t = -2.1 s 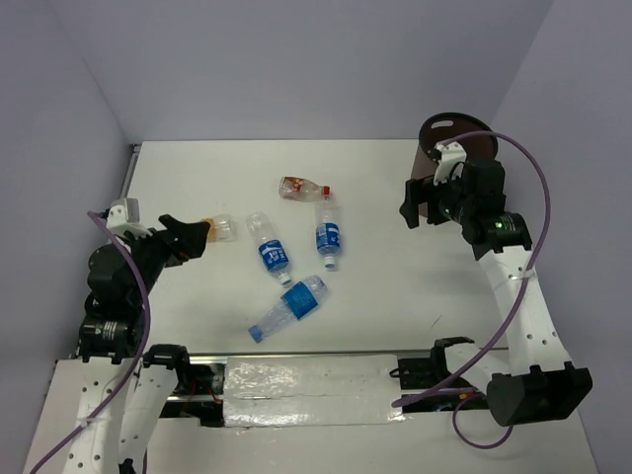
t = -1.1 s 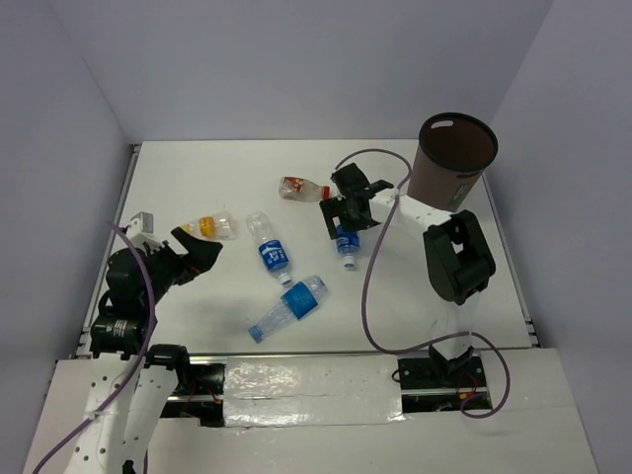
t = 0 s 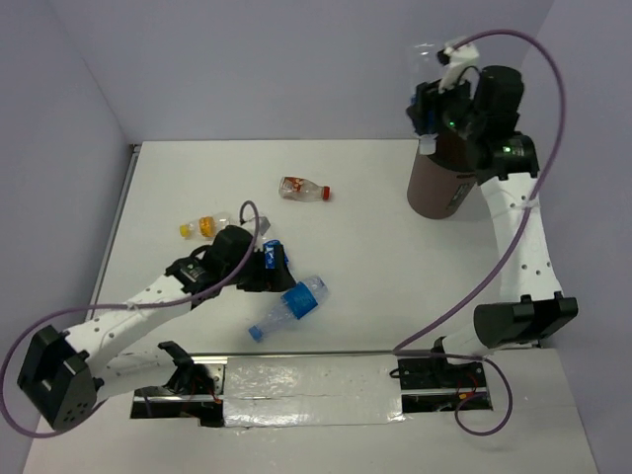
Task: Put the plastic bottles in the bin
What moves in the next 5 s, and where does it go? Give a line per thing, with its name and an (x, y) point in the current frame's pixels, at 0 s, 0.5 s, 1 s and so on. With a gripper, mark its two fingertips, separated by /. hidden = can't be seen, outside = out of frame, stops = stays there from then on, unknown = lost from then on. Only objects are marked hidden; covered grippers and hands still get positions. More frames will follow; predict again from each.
clear bottle with dark blue label and white cap: (426, 97) (465, 110) hidden hidden hidden hidden hidden hidden hidden hidden hidden
clear bottle with light blue label and blue cap: (291, 306) (291, 306) (291, 306) (298, 305) (310, 301) (312, 302) (316, 288) (319, 276) (319, 259) (318, 245) (321, 238)
robot's left gripper: (267, 282)/(294, 282) (285, 281)/(314, 289) (293, 285)/(321, 297) (301, 286)/(324, 299) (318, 284)/(339, 297) (319, 282)/(339, 294) (328, 270)/(328, 270) (327, 257)/(327, 257) (310, 222)/(310, 222) (313, 217)/(313, 217) (313, 216)/(313, 216)
robot's right gripper: (406, 110)/(430, 99) (452, 112)/(476, 110) (443, 122)/(478, 119) (408, 159)/(433, 142) (402, 169)/(420, 149) (400, 175)/(418, 155) (395, 185)/(411, 164) (382, 204)/(395, 181) (346, 242)/(363, 225) (318, 239)/(338, 228) (307, 243)/(319, 236)

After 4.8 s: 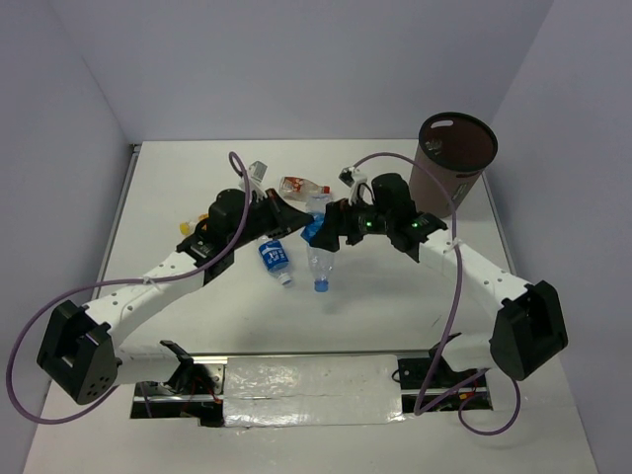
clear bottle with light blue label and blue cap: (320, 240) (322, 235) (364, 159) (437, 95) (446, 137) hidden hidden (449, 158) stops
clear bottle with dark blue label and white cap: (270, 247) (270, 247) (270, 247) (270, 247) (270, 247) (272, 246) (279, 243) (296, 243) (310, 247) (317, 245) (336, 194)
robot's left gripper: (311, 217)/(311, 217) (302, 216)/(318, 210) (260, 217)/(282, 205) (239, 252)/(263, 232) (246, 263)/(271, 244) (257, 256)/(282, 239) (267, 249)/(286, 240) (293, 242)/(307, 240) (311, 245)/(319, 246) (315, 245)/(325, 246) (290, 228)/(311, 232)
robot's right gripper: (310, 242)/(330, 232) (308, 240)/(314, 235) (344, 176)/(352, 168) (423, 92)/(438, 86) (435, 115)/(470, 107) (411, 139)/(441, 120) (372, 195)/(389, 177) (326, 214)/(342, 213) (308, 215)/(325, 216) (304, 221)/(317, 221) (318, 175)/(333, 164)

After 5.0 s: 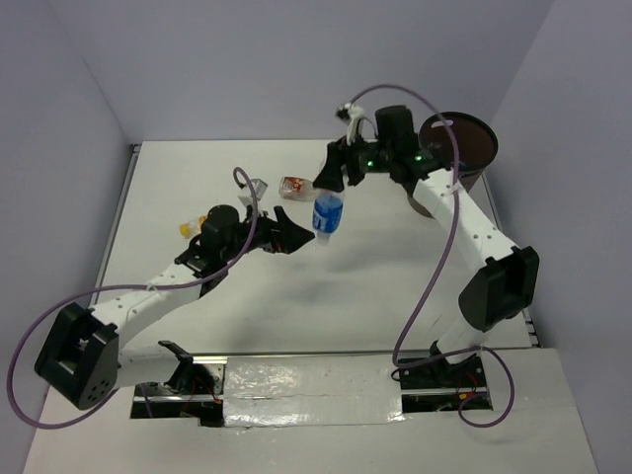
clear bottle with dark blue label and white cap: (331, 198) (408, 144) (468, 116) (455, 148) hidden hidden (456, 148) stops
small bottle with orange label and yellow cap: (209, 224) (209, 224) (209, 223) (209, 223) (210, 225) (212, 225) (218, 223) (251, 227) (278, 237) (286, 240) (286, 237)
robot's left gripper: (293, 229)/(313, 233) (227, 233)/(256, 224) (204, 241)/(232, 226) (196, 249)/(222, 229) (188, 250)/(204, 222) (198, 236)/(209, 210) (208, 232)/(216, 214) (248, 230)/(259, 214) (278, 238)/(290, 224) (288, 240)/(300, 227) (282, 237)/(300, 219)
robot's right gripper: (315, 183)/(329, 173) (403, 95)/(430, 84) (461, 87)/(492, 82) (445, 113)/(482, 108) (393, 158)/(416, 142) (378, 191)/(397, 174) (350, 223)/(364, 201) (306, 241)/(326, 230) (284, 247)/(308, 240) (284, 253)/(306, 246) (287, 254)/(304, 246)

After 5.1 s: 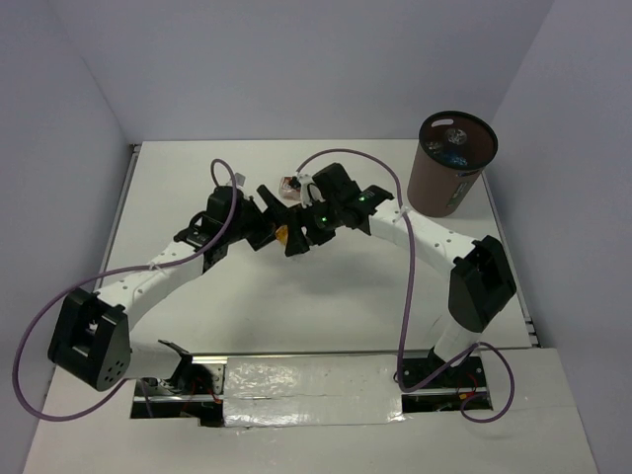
small bottle with orange label and yellow cap: (286, 237) (309, 201) (415, 99) (462, 113) (448, 153) stops
small bottle with red label and red cap: (303, 190) (303, 190) (303, 190) (303, 190) (303, 190) (303, 190) (303, 190) (302, 188) (305, 195) (324, 158) (439, 118)
robot's left gripper: (280, 234)/(299, 216) (237, 215)/(258, 197) (220, 236)/(240, 217) (219, 240)/(239, 221) (220, 240)/(240, 221) (227, 240)/(247, 222) (227, 243)/(246, 224) (227, 246)/(246, 226) (225, 247)/(244, 227) stops
robot's right gripper: (287, 254)/(303, 245) (314, 222)/(331, 207) (412, 114)/(440, 105) (439, 134)/(464, 132) (422, 128)/(455, 122) (339, 200)/(345, 170) (315, 195)/(320, 168) (312, 202)/(317, 178) (319, 211)/(321, 199) (343, 165)/(349, 149) (444, 138)/(459, 131)

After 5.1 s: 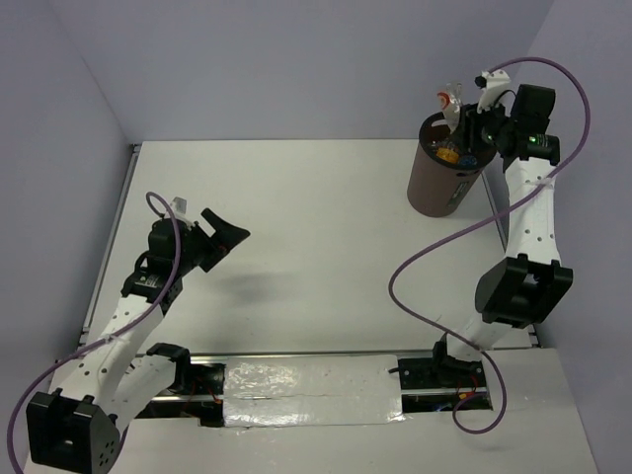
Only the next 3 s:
small bottle with red label and red cap: (454, 113) (449, 139) (447, 144) stops
robot's left gripper: (228, 249)/(247, 231) (227, 247)/(245, 230) (226, 247)/(245, 232) (223, 228)/(244, 221) (229, 221)/(249, 217) stops
robot's right gripper: (451, 137)/(466, 132) (448, 149)/(477, 144) (454, 134)/(488, 123) (428, 191)/(459, 173) (422, 219)/(453, 206) (425, 223)/(456, 209) (421, 226)/(451, 210)

